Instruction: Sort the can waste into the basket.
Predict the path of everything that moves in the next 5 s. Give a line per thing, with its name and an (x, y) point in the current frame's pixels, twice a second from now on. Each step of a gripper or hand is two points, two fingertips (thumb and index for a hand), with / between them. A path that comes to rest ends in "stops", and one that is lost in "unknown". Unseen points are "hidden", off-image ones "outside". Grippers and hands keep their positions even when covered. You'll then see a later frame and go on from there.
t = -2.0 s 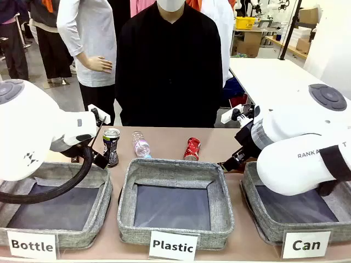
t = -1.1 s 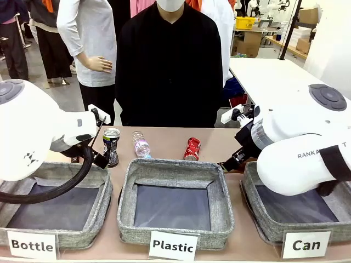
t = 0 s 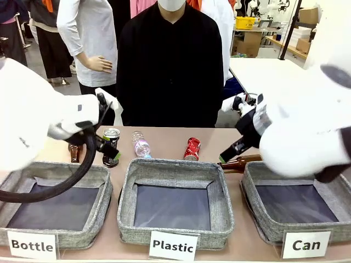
large clear plastic bottle: hidden (283, 144) (283, 144) (283, 144) (283, 144) (283, 144) (283, 144) (275, 145) (227, 153) (179, 162) (176, 193)
hand on the right: outside outside outside outside outside (212, 105)/(216, 113) (257, 135)/(278, 134) (261, 140)/(286, 139) (220, 141)/(238, 146) (179, 143)/(189, 153) (177, 177)/(175, 184)
robot's left gripper: (117, 157)/(99, 143) (69, 135)/(67, 122) outside outside outside outside (58, 132)/(51, 134) (87, 139)/(80, 128) (88, 147)/(88, 134) (83, 148)/(92, 137) (92, 145)/(97, 134)
robot's right gripper: (241, 148)/(222, 159) (274, 120)/(266, 120) outside outside outside outside stops

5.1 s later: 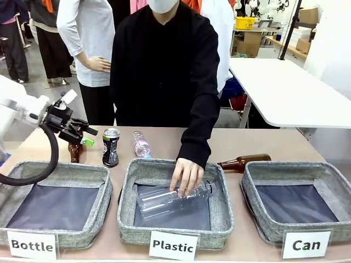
crushed black can: (111, 147) (111, 147) (111, 147) (110, 146) (110, 146) (82, 134) (54, 122) (5, 127) (9, 124) (15, 117) hidden
brown glass bottle: (76, 145) (76, 145) (76, 145) (76, 145) (76, 145) (76, 145) (76, 145) (76, 145) (76, 145) (77, 143) (80, 139)
hand on the left: outside outside outside outside outside outside outside outside (103, 124)/(95, 127) (81, 139)/(67, 142) (88, 139)/(71, 141)
hand on the right: (177, 184)/(172, 191) (202, 117)/(205, 123) outside outside outside outside outside outside outside outside outside
robot's left gripper: (94, 145)/(99, 134) (106, 151)/(110, 141) (115, 155)/(118, 145) (120, 154)/(121, 151) (121, 153)/(121, 151) (118, 146)/(118, 146) (79, 132)/(79, 132) (4, 145)/(4, 145) (33, 149)/(33, 149) outside outside

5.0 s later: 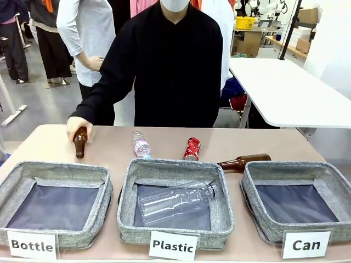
crushed black can: hidden hidden hidden hidden hidden (29, 110) (164, 118) (236, 140) (284, 152) (301, 149) (315, 148)
brown glass bottle: (80, 139) (64, 135) (72, 201) (61, 207) (50, 213) (41, 219) stops
hand on the left: (88, 139)/(71, 141) (76, 138)/(52, 140) (81, 193)/(59, 208) (107, 150)/(95, 160) (133, 106)/(131, 112) outside outside outside outside outside outside
robot's left gripper: outside outside outside outside outside (54, 124)/(54, 124) (173, 134)/(173, 134) (277, 170)/(277, 170) (293, 173)/(293, 173) (318, 165)/(318, 165) (322, 166)/(322, 166)

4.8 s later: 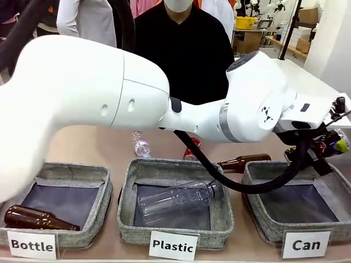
crushed black can: (317, 147) (311, 148) (307, 180) (307, 195) stops
brown glass bottle: (246, 163) (246, 163) (242, 155) (225, 124) (186, 99) (164, 93) (143, 99) (110, 111) (86, 130) (74, 159) (62, 189)
hand on the left: outside outside outside outside outside (160, 95)/(165, 105) outside outside outside outside (77, 110)/(72, 114)
hand on the right: outside (230, 150)/(239, 156) (235, 149)/(241, 157) (217, 120)/(222, 130) outside (168, 89)/(162, 98) outside outside outside outside outside
robot's left gripper: (327, 167)/(327, 167) (325, 173)/(315, 156) (331, 176)/(318, 155) (337, 178)/(323, 155) (345, 171)/(328, 150) (327, 140)/(309, 127) (227, 111)/(218, 99) (184, 131)/(178, 115) (243, 160)/(234, 139) (242, 154)/(232, 135) (238, 147)/(228, 129)
robot's right gripper: outside outside outside outside outside outside (307, 146)/(314, 129) (279, 164)/(284, 147) (329, 150)/(344, 128) (350, 149)/outside (338, 150)/outside

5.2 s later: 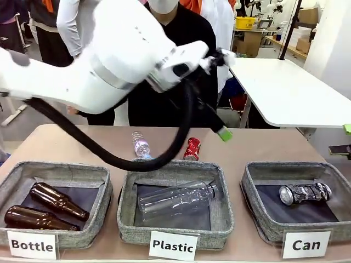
small plastic bottle with blue cap: (141, 146) (141, 146) (141, 146) (141, 146) (141, 146) (141, 146) (143, 141) (157, 158) (168, 174) (167, 187) (166, 188)
hand on the left: (77, 110)/(72, 114) outside outside outside (155, 120)/(151, 124) (150, 131)/(142, 138) (149, 139)/(137, 144) (160, 153)/(158, 161) (169, 165)/(175, 176) (164, 158)/(167, 165) (140, 111)/(138, 115)
robot's left gripper: (231, 140)/(220, 125) (143, 110)/(137, 115) (40, 109)/(47, 132) (32, 108)/(41, 131) stops
robot's right gripper: (331, 151)/(345, 129) (282, 145)/(295, 123) (256, 137)/(261, 111) (254, 137)/(259, 111) (254, 137)/(259, 111) (253, 137)/(258, 112) (231, 125)/(216, 107) (232, 135)/(212, 123) (261, 128)/(246, 110) (308, 146)/(321, 132) (289, 155)/(296, 141)

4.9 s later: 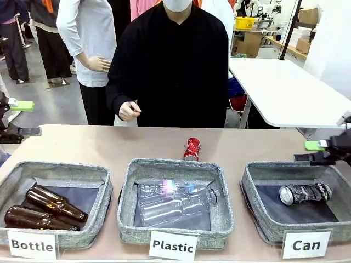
crushed red can: (192, 150) (192, 150) (192, 150) (192, 150) (192, 150) (192, 150) (193, 150) (196, 150) (197, 148) (215, 145) (243, 141)
robot's right gripper: (295, 158)/(305, 146) (258, 121)/(244, 105) (224, 127)/(201, 120) (203, 139)/(181, 137) (204, 150)/(182, 149) (206, 156)/(184, 155) (198, 159)/(191, 158) (196, 158)/(194, 158) (196, 158)/(196, 158) (200, 151)/(200, 151) (229, 134)/(229, 134)

